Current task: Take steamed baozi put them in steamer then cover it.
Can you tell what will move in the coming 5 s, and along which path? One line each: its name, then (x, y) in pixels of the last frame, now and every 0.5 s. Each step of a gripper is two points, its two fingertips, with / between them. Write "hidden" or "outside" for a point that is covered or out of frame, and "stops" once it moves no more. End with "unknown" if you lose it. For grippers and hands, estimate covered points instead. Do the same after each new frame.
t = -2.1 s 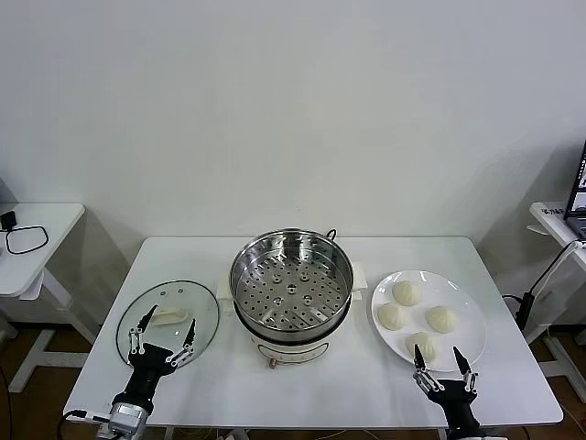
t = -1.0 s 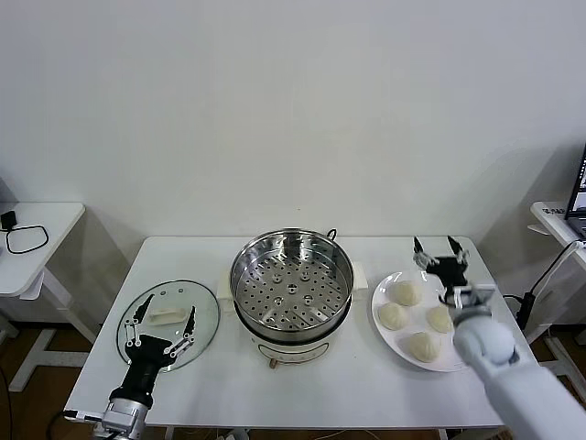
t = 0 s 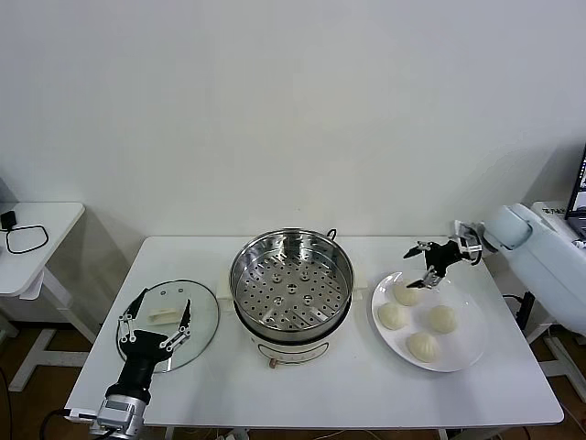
white baozi: (407, 293) (407, 293) (407, 293) (405, 286) (384, 252) (323, 226) (307, 245) (290, 263) stops
robot's left gripper: (143, 291)/(188, 302) (143, 291)/(188, 301) (140, 291)/(185, 301) (138, 289)/(184, 299) (138, 286)/(185, 296) (137, 284)/(185, 294) stops
robot's right gripper: (412, 265)/(418, 294) (413, 275)/(423, 303) (408, 280)/(418, 306) (407, 276)/(417, 297) (364, 221)/(382, 240) (304, 227)/(329, 237) (287, 252)/(313, 256) (281, 259)/(312, 263) (310, 226)/(340, 244) (384, 246)/(402, 275) (395, 286)/(408, 315)

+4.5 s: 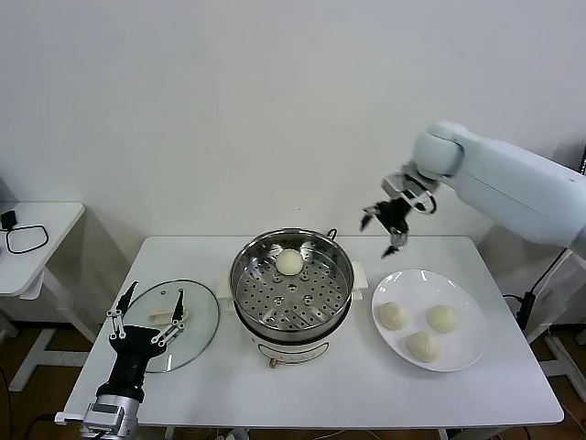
white baozi: (392, 316) (392, 316) (392, 316) (392, 315) (393, 304) (374, 266) (320, 252) (268, 276) (258, 291) stops
robot's right gripper: (384, 246)/(402, 275) (395, 286)/(408, 315) (392, 302)/(403, 331) (391, 305)/(400, 330) (396, 293)/(405, 314) (368, 239)/(380, 260) (300, 249)/(312, 269) (266, 271)/(276, 291) (257, 273)/(270, 302) (293, 248)/(309, 278) (397, 256)/(414, 287)

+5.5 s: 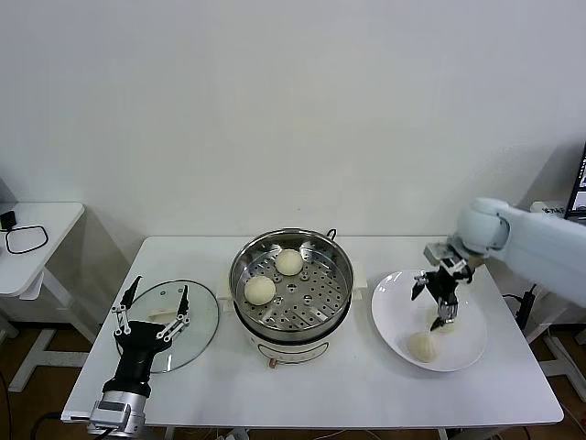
white baozi: (422, 346) (422, 346) (422, 344) (405, 301) (357, 277) (297, 282) (295, 302) (293, 315) stops
robot's right gripper: (420, 307)/(438, 338) (420, 326)/(437, 357) (420, 332)/(434, 356) (403, 282)/(419, 304) (323, 240)/(348, 255) (287, 284)/(317, 286) (286, 309)/(315, 303) (281, 316)/(318, 308) (307, 260)/(345, 268) (411, 239)/(433, 268) (442, 282)/(457, 311)

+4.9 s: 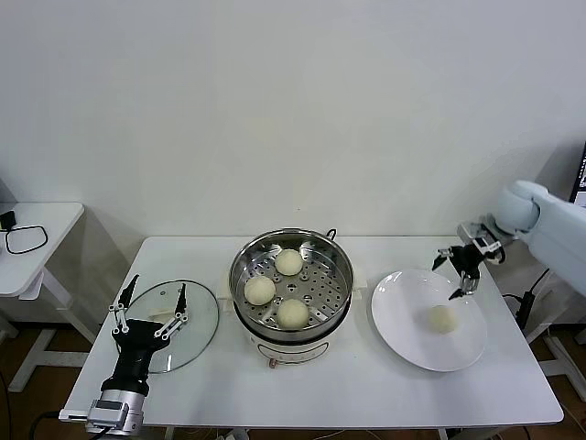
white baozi: (442, 319) (442, 319) (443, 317) (436, 299) (390, 253) (333, 257) (321, 269) (321, 282) stops
robot's left gripper: (134, 277)/(183, 286) (132, 279)/(182, 287) (134, 280)/(183, 288) (138, 277)/(186, 285) (142, 272)/(190, 281) (142, 271)/(190, 280) (137, 271)/(186, 280) (135, 271)/(184, 279) (134, 270)/(183, 279) (140, 268)/(188, 278) (144, 270)/(187, 285)
robot's right gripper: (440, 274)/(456, 304) (441, 299)/(455, 329) (442, 307)/(453, 331) (438, 289)/(449, 311) (378, 232)/(391, 254) (326, 243)/(339, 264) (317, 265)/(330, 284) (322, 270)/(336, 292) (316, 264)/(333, 291) (296, 189)/(297, 226) (379, 150)/(348, 173)

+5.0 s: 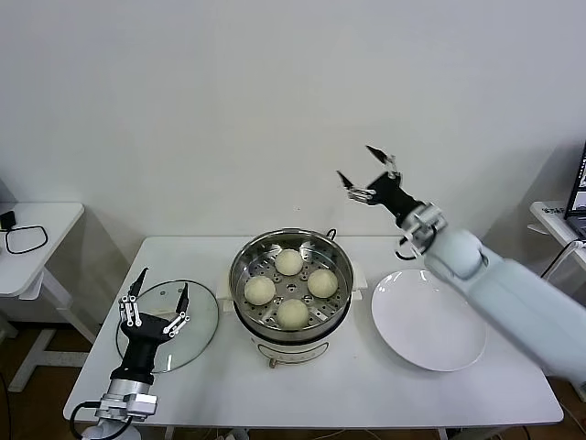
glass lid with white handle: (168, 326) (168, 326) (168, 326) (168, 326) (168, 326) (167, 326) (166, 326) (157, 316) (152, 255) (223, 251) (279, 261)
robot's left gripper: (144, 270)/(187, 285) (156, 291)/(181, 310) (168, 312)/(181, 330) (161, 300)/(171, 318) (160, 293)/(168, 311) (161, 288)/(169, 306) (164, 295)/(167, 302) (156, 288)/(158, 291) (128, 225)/(131, 228) (210, 204)/(213, 207) (278, 223)/(279, 227)
robot's right gripper: (379, 150)/(348, 173) (445, 212)/(408, 218) (466, 260)/(428, 259) (467, 274)/(429, 273) (467, 278)/(430, 277) (470, 277)/(432, 276) (468, 275)/(430, 274) (464, 275)/(426, 274) (465, 274)/(427, 273) (471, 273)/(433, 272) (470, 275)/(432, 274)

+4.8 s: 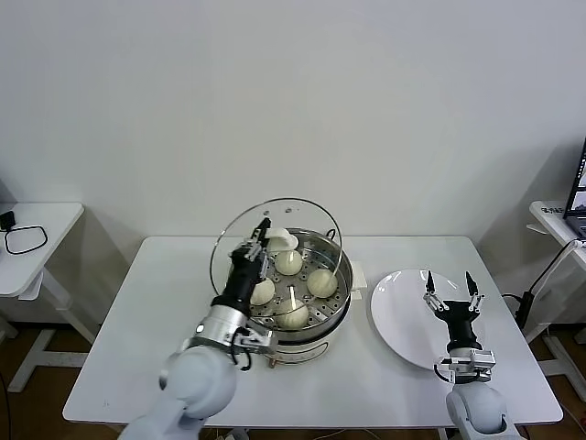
glass lid with white handle: (277, 258) (283, 266) (289, 274) (290, 276) stops
robot's left gripper: (264, 218)/(266, 222) (287, 230)/(288, 234) (291, 236)/(291, 239) (291, 237)/(291, 240) (293, 239)/(293, 243) (295, 242)/(295, 246) (295, 244)/(295, 248) (293, 240)/(294, 259) (283, 243)/(291, 272) (194, 223)/(231, 245) (154, 248)/(194, 258)
robot's right gripper: (471, 275)/(433, 274) (468, 276)/(431, 274) (468, 277)/(431, 276) (466, 276)/(429, 275) (466, 277)/(429, 276) (466, 277)/(429, 276) (465, 276)/(429, 275) (464, 275)/(427, 274) (459, 275)/(422, 275) (460, 286)/(425, 284) (454, 295)/(419, 293)

